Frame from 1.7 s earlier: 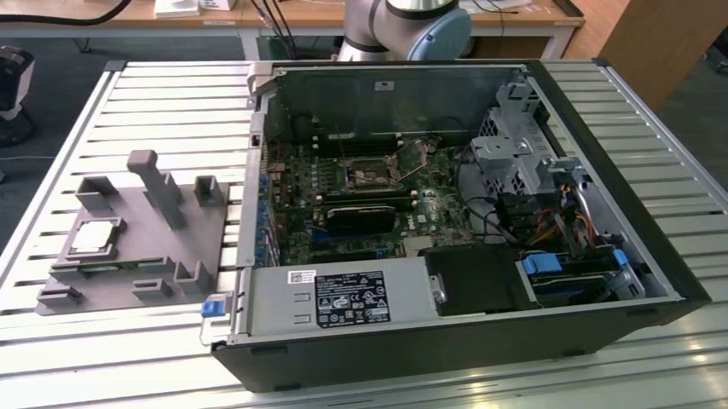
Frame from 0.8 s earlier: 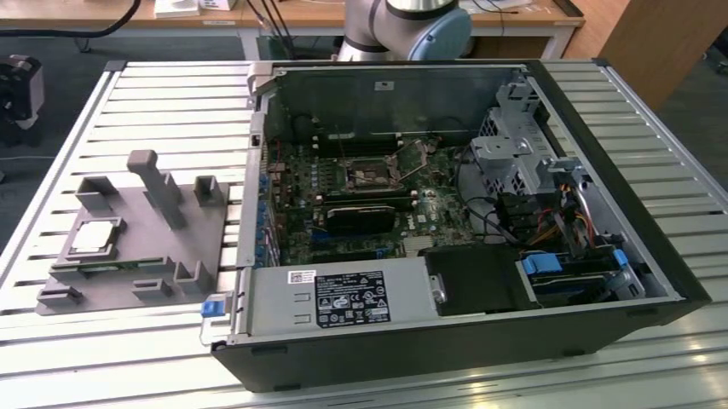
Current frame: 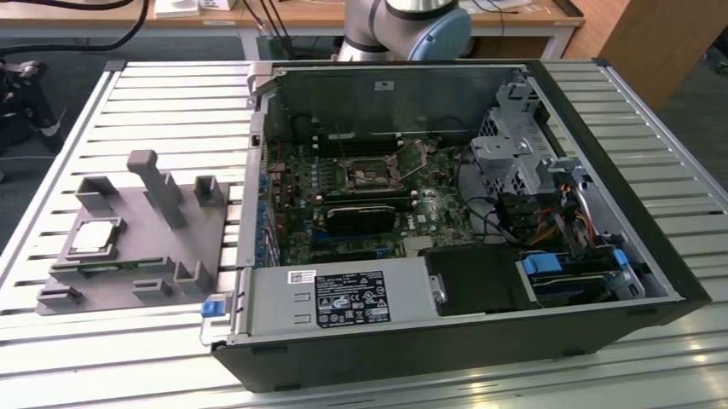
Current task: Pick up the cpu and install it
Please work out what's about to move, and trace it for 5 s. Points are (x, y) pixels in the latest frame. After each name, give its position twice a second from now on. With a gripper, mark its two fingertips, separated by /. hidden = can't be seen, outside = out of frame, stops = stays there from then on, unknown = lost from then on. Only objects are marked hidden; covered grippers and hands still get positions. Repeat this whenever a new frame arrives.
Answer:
gripper: (61, 167)/(15, 169) (67, 172)/(17, 174) (71, 176)/(21, 180) (75, 181)/(25, 185) (78, 185)/(29, 189) (82, 190)/(33, 195) (84, 197)/(36, 202) (87, 204)/(39, 208) (91, 208)/(44, 213) (93, 215)/(47, 220) (96, 221)/(51, 225)

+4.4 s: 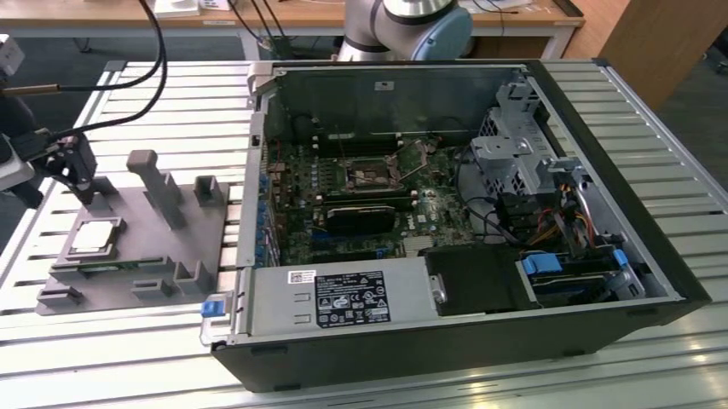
gripper: (93, 214)/(46, 218) (96, 220)/(50, 224) (99, 224)/(54, 228) (101, 226)/(56, 230) (104, 229)/(60, 233) (106, 231)/(63, 236) (110, 234)/(63, 238) (114, 237)/(66, 241) (116, 240)/(69, 245) stops

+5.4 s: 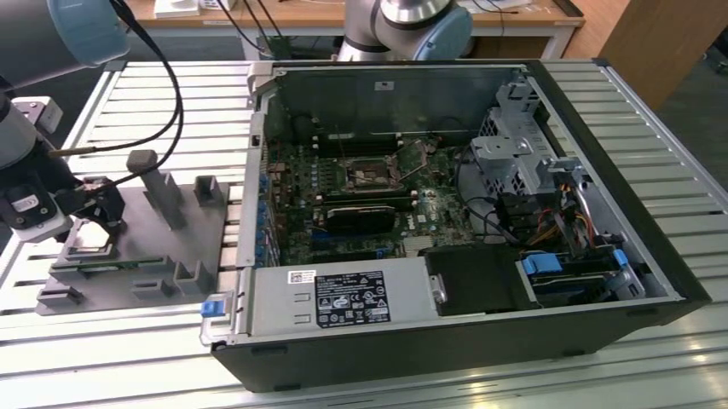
silver CPU chip: (93, 236) (93, 236) (93, 236) (92, 235) (90, 234) (89, 233) (86, 232) (84, 228) (81, 225) (79, 222) (76, 220)
gripper: (119, 245)/(73, 249) (118, 246)/(77, 250) (117, 246)/(78, 249) (115, 246)/(81, 250) (115, 246)/(82, 250) (113, 245)/(80, 248) (111, 242)/(77, 245) (108, 240)/(74, 243) (105, 237)/(71, 240) (103, 234)/(68, 237) (101, 232)/(66, 235)

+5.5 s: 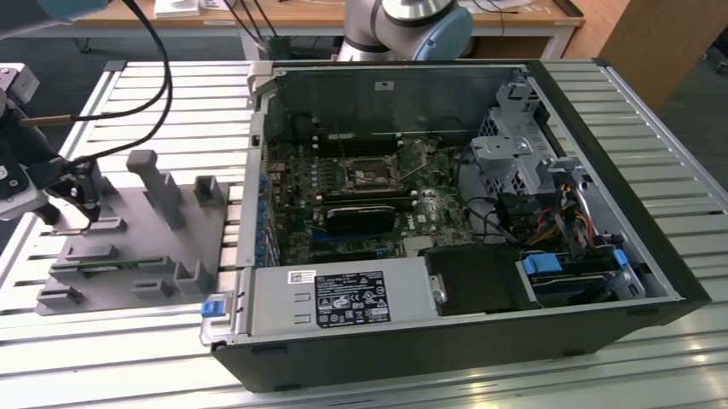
silver CPU chip: (74, 217) (71, 215) (66, 210) (60, 204) (53, 198) (43, 188) (33, 178) (23, 169) (22, 164) (25, 161) (27, 158)
gripper: (98, 229)/(63, 232) (95, 227)/(60, 230) (91, 222)/(55, 225) (86, 217)/(49, 220) (80, 210)/(42, 213) (73, 202)/(33, 205) (65, 193)/(24, 196) (57, 184)/(15, 188) (51, 177)/(8, 180) (49, 173)/(6, 176) (60, 172)/(17, 175)

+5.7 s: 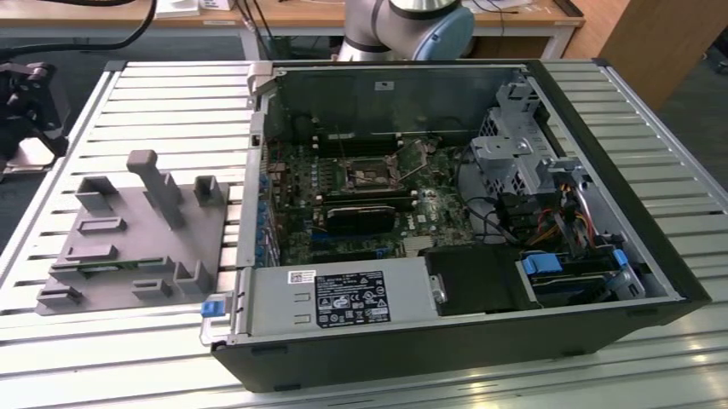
silver CPU chip: (31, 153) (36, 150) (41, 147) (35, 136) (32, 127) (40, 123) (51, 122) (63, 122) (76, 121) (88, 121) (97, 120)
gripper: (66, 169)/(23, 172) (65, 164)/(21, 166) (76, 163)/(33, 165) (74, 155)/(29, 158) (64, 142)/(18, 144) (75, 140)/(30, 143) (92, 139)/(47, 142) (106, 139)/(61, 141) (115, 138)/(71, 141) (123, 138)/(78, 141) (128, 138)/(84, 140)

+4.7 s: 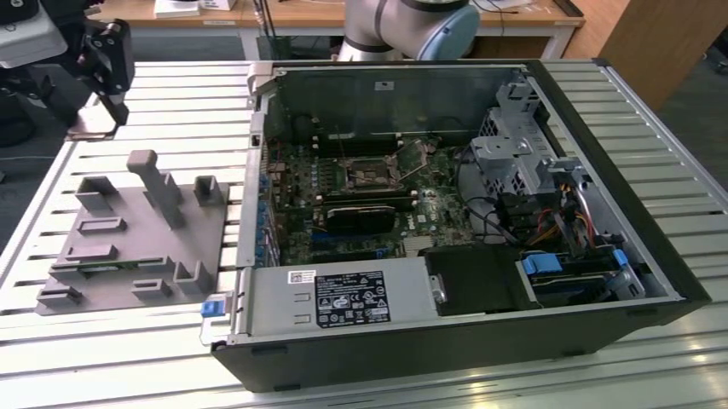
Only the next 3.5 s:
silver CPU chip: (93, 120) (100, 120) (106, 119) (111, 119) (117, 119) (123, 118) (129, 118) (133, 118)
gripper: (125, 138)/(81, 140) (131, 138)/(86, 140) (137, 137)/(92, 140) (143, 137)/(99, 139) (149, 137)/(105, 139) (154, 136)/(111, 139) (159, 136)/(115, 139) (162, 136)/(119, 138)

